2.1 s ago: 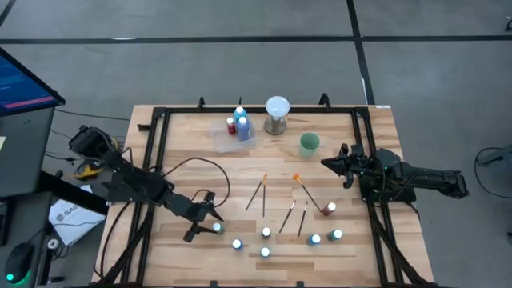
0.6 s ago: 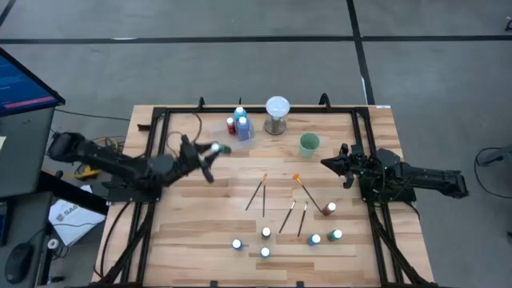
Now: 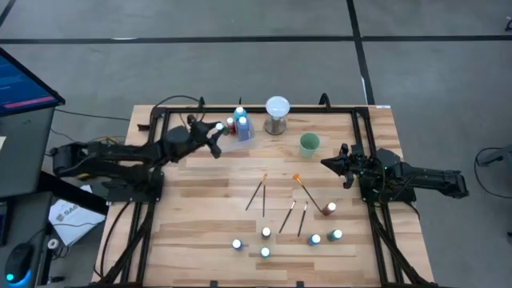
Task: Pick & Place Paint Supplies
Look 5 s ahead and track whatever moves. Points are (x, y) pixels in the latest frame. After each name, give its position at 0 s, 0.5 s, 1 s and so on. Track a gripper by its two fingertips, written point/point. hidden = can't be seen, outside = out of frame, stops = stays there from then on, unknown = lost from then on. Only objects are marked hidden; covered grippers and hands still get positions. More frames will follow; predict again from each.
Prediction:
robot's left gripper: (221, 122)/(225, 127) (221, 122)/(225, 127) (223, 122)/(226, 126) (222, 121)/(225, 125) (222, 121)/(226, 126) (223, 122)/(227, 126) (223, 121)/(227, 127) (220, 114)/(226, 122) (218, 114)/(224, 127) (224, 162)/(220, 180) (233, 202)/(225, 220)

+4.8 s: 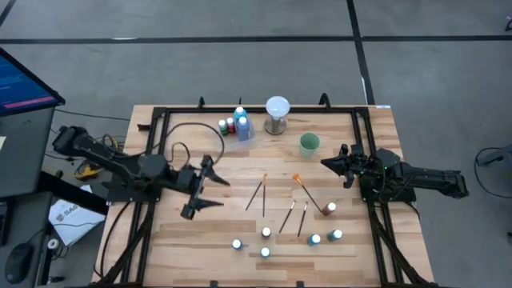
small dark blue paint bottle: (238, 245) (238, 245) (238, 245) (238, 245) (238, 245) (238, 245) (238, 245) (236, 211) (235, 176) (222, 136) (214, 132)
robot's left gripper: (230, 185)/(224, 204) (236, 225)/(226, 242) (241, 239)/(232, 254) (244, 244)/(234, 258) (242, 241)/(233, 255) (244, 237)/(235, 250) (244, 242)/(237, 253) (242, 245)/(238, 251) (240, 182)/(241, 189) (220, 122)/(225, 126) (214, 125)/(218, 129)

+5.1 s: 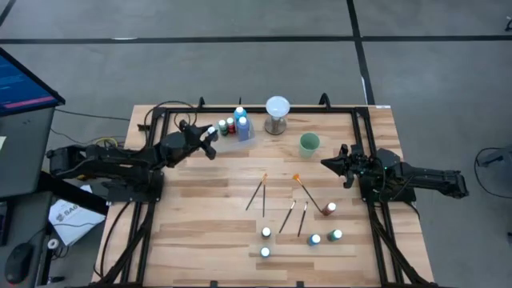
robot's left gripper: (213, 125)/(217, 129) (213, 122)/(217, 126) (215, 122)/(220, 126) (215, 122)/(220, 126) (215, 121)/(221, 126) (211, 111)/(220, 120) (231, 142)/(233, 159) (257, 196)/(253, 213) (271, 217)/(264, 232) (270, 227)/(263, 241) (274, 228)/(267, 242)

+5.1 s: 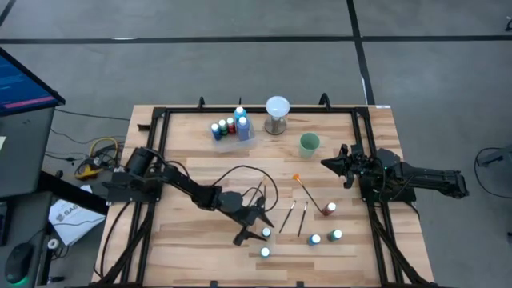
small black paint bottle: (266, 234) (266, 234) (269, 225) (245, 166) (233, 138) stops
robot's left gripper: (273, 229)/(267, 241) (272, 231)/(268, 239) (274, 222)/(272, 228) (252, 162)/(255, 168) (230, 128)/(234, 132) (234, 124)/(239, 128) (235, 124)/(240, 128) (236, 126)/(241, 131) (236, 127)/(241, 132) (234, 122)/(242, 129) (253, 140)/(256, 155)

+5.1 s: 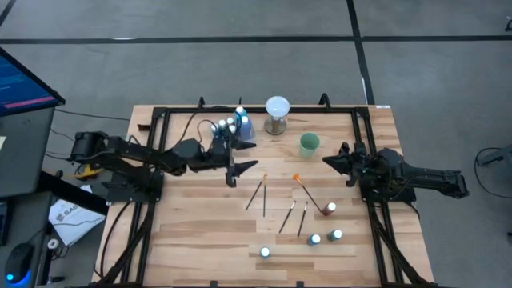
robot's left gripper: (256, 144)/(258, 159) (228, 127)/(230, 143) (248, 149)/(249, 165) (254, 147)/(255, 163) (240, 135)/(242, 151) stops
robot's right gripper: (323, 158)/(323, 158) (343, 144)/(343, 144) (347, 148)/(346, 146) (335, 178)/(335, 171) (337, 205)/(338, 200) (345, 209)/(348, 206) (352, 235)/(355, 230) (343, 218)/(348, 208) (335, 216)/(339, 204) (329, 215)/(333, 203) (328, 214)/(331, 204)

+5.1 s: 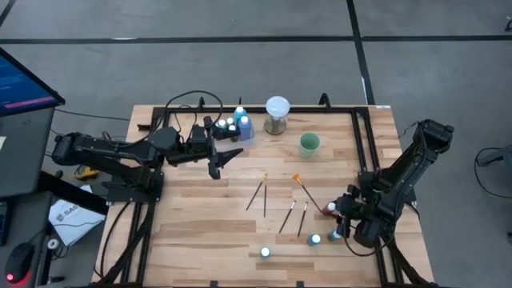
small reddish-brown paint bottle: (329, 209) (321, 196) (313, 184) (279, 169) (258, 161) (255, 165) (252, 169) stops
robot's left gripper: (240, 133)/(243, 149) (241, 133)/(243, 149) (233, 122)/(236, 137) (219, 117)/(223, 132) (217, 120)/(221, 135) (217, 120)/(221, 135) (217, 121)/(221, 135) (220, 124)/(224, 138) (248, 145)/(249, 160) (257, 157)/(259, 170) (258, 158)/(261, 170)
robot's right gripper: (328, 213)/(330, 204) (326, 208)/(328, 202) (310, 186)/(312, 179) (274, 164)/(276, 157) (250, 167)/(251, 160) (249, 171)/(249, 164) (252, 172)/(252, 164) (256, 165)/(257, 152) (287, 162)/(287, 147) (299, 166)/(299, 151) (297, 170)/(297, 156)

